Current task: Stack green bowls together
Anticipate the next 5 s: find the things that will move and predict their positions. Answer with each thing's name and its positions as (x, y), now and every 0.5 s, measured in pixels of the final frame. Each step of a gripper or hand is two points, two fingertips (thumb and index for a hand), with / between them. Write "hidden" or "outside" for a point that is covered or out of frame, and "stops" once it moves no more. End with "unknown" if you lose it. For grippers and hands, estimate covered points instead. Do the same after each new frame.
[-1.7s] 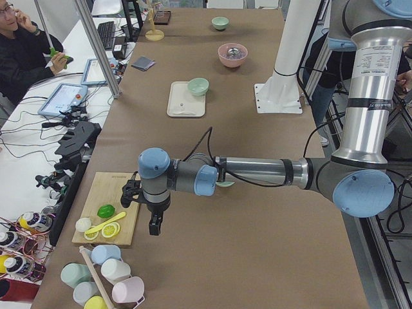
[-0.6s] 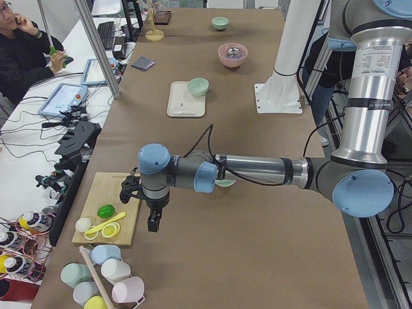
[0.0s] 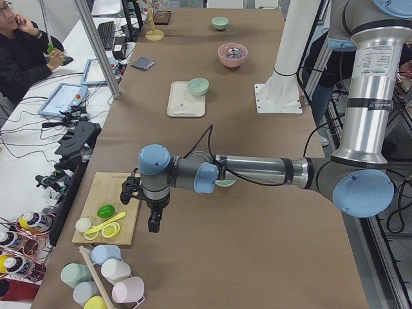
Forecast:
seated person's right-side hand: (17, 21)/(15, 14) (21, 18)/(25, 15) (22, 17)/(25, 13) (19, 16)/(19, 10) (16, 15)/(12, 7) stops
standing person's hand: outside (398, 75)/(401, 82) (398, 74)/(401, 81) (399, 73)/(401, 79) (399, 73)/(401, 77) (399, 73)/(402, 79) (399, 74)/(403, 81) (399, 75)/(404, 83) (398, 79)/(402, 87) (397, 81)/(401, 90) (396, 81)/(401, 90)
robot's left gripper: (156, 229)/(162, 207) (157, 229)/(163, 206) (157, 229)/(163, 206) (157, 228)/(163, 205) (157, 225)/(164, 202) (170, 205)/(174, 185) (198, 192)/(200, 173) (208, 187)/(210, 169) (209, 186)/(211, 170) (211, 184)/(212, 174) (214, 185)/(215, 175)
robot's right gripper: (207, 1)/outside (207, 1)/outside (207, 1)/outside (207, 2)/outside (207, 1)/outside (207, 1)/outside (207, 2)/outside (207, 2)/outside (212, 7)/(213, 1) (215, 9)/(216, 4) (215, 9)/(217, 4)

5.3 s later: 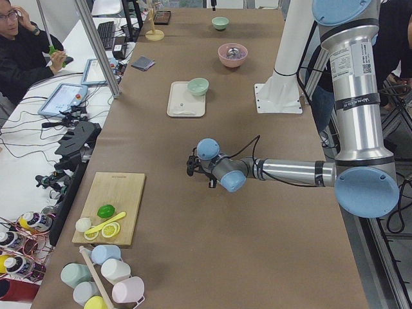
green bowl: (225, 177) (218, 159) (210, 142) (205, 130) (203, 125) (202, 125) (201, 124) (199, 115) (195, 99) (191, 83) (192, 73)
green bowl: (220, 23) (220, 23) (220, 23) (220, 23) (220, 23) (218, 23) (216, 22) (214, 20) (210, 18) (207, 15) (205, 14)
seated person's left-side hand: (57, 52)/(63, 53) (57, 52)/(63, 53) (57, 52)/(63, 53) (56, 51)/(62, 52) (53, 49)/(60, 49) (52, 47)/(58, 48) (51, 45)/(57, 46) (53, 47)/(59, 48) (58, 54)/(65, 53) (63, 60)/(70, 57) (66, 64)/(73, 59)
seated person's right-side hand: (17, 16)/(13, 8) (18, 19)/(14, 13) (19, 23)/(16, 17) (19, 25)/(17, 20) (20, 26)/(17, 21) (30, 33)/(32, 29) (41, 40)/(46, 37) (49, 40)/(56, 37) (57, 34)/(64, 31) (64, 29)/(71, 26) (82, 27)/(90, 24)
standing person's hand: (396, 81)/(402, 91) (394, 80)/(394, 88) (391, 78)/(387, 85) (395, 76)/(389, 82) (405, 73)/(402, 80) (403, 77)/(404, 84) (400, 81)/(405, 88) (393, 84)/(400, 91) (383, 88)/(389, 95) (372, 92)/(379, 98) (367, 93)/(373, 100)
robot's left gripper: (214, 184)/(215, 177) (219, 176)/(219, 175) (210, 158)/(210, 158) (204, 146)/(204, 145) (202, 143)/(202, 142) (202, 143)/(202, 142) (202, 143)/(202, 143) (192, 130)/(192, 130) (187, 113)/(187, 112) (187, 95)/(187, 94) (192, 86)/(192, 85)
robot's right gripper: (215, 9)/(217, 4) (215, 9)/(216, 4) (216, 10)/(217, 5) (221, 14)/(221, 10) (223, 17)/(223, 12) (222, 17)/(222, 16) (219, 17)/(219, 17) (215, 15)/(215, 15) (210, 12)/(210, 12) stops

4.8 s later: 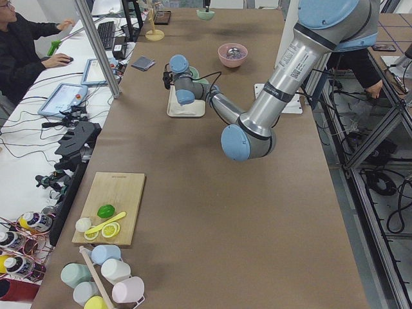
green bowl: (189, 75) (195, 71) hidden hidden (197, 84) stops
green bowl: (205, 14) (205, 14) (205, 14) (203, 12) (198, 8) (193, 18) (188, 29) (191, 44) (194, 61) (197, 73) (197, 76)
seated person's right-side hand: (68, 26)/(75, 23) (97, 28)/(106, 25) (101, 29)/(109, 26) (98, 32)/(106, 29) (97, 34)/(104, 31) (96, 35)/(103, 32) (96, 35)/(102, 33) (96, 35)/(102, 32) (96, 34)/(103, 31) (92, 33)/(99, 29) (79, 31)/(86, 27)
standing person's hand: (367, 93)/(373, 100) outside outside (344, 64)/(350, 68) outside outside outside outside outside outside outside
robot's left gripper: (188, 90)/(188, 90) (196, 84)/(196, 83) (198, 86)/(198, 85) (199, 89)/(199, 84) (187, 94)/(184, 79) (170, 102)/(166, 86) (166, 111)/(162, 93) stops
robot's right gripper: (208, 11)/(208, 11) (208, 11)/(208, 11) (208, 10)/(208, 10) (207, 10)/(207, 10) (202, 4)/(203, 5) (194, 3)/(194, 3) (190, 24)/(190, 24) (199, 48)/(200, 48) (201, 61)/(201, 61) (197, 68)/(197, 68) (198, 70)/(198, 69)

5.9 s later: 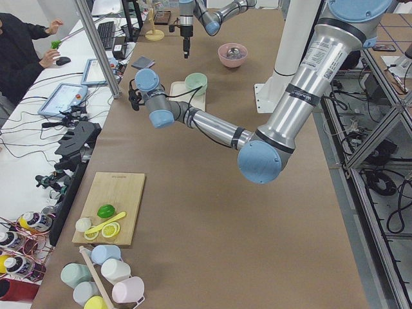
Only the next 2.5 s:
seated person's left-side hand: (55, 52)/(60, 53) (52, 50)/(58, 50) (50, 48)/(55, 47) (50, 43)/(57, 43) (55, 43)/(61, 44) (63, 51)/(69, 52)
seated person's right-side hand: (57, 28)/(63, 23) (51, 34)/(58, 29) (46, 39)/(52, 35) (44, 36)/(51, 34) (45, 30)/(52, 30) (48, 23)/(54, 25)
robot's left gripper: (163, 114)/(158, 97) (136, 134)/(135, 115) (127, 175)/(133, 155) (157, 199)/(163, 178) (168, 205)/(172, 184) (173, 210)/(174, 188)
robot's right gripper: (187, 58)/(188, 55) (172, 38)/(174, 34) (177, 29)/(177, 21) (190, 17)/(189, 11) (196, 8)/(196, 3) (200, 4)/outside

